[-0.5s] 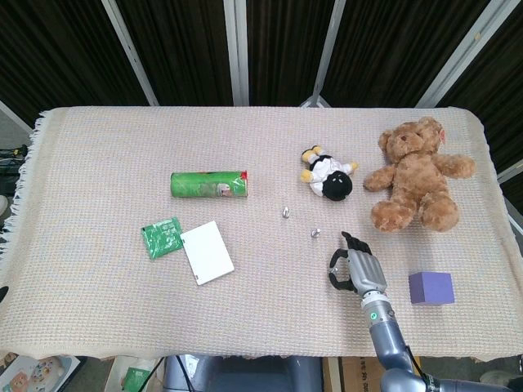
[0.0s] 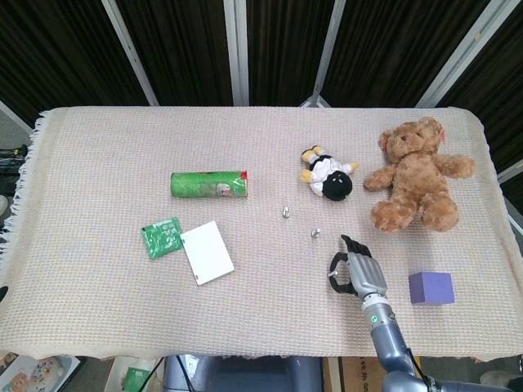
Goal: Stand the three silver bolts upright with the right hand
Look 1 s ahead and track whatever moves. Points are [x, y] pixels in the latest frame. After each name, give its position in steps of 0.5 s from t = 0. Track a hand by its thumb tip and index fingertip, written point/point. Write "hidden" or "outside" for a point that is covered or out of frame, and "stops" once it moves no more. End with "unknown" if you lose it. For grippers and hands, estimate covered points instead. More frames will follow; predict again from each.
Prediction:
right robot hand: [330, 277]/[331, 271] [337, 279]/[338, 252] [368, 275]/[375, 232]

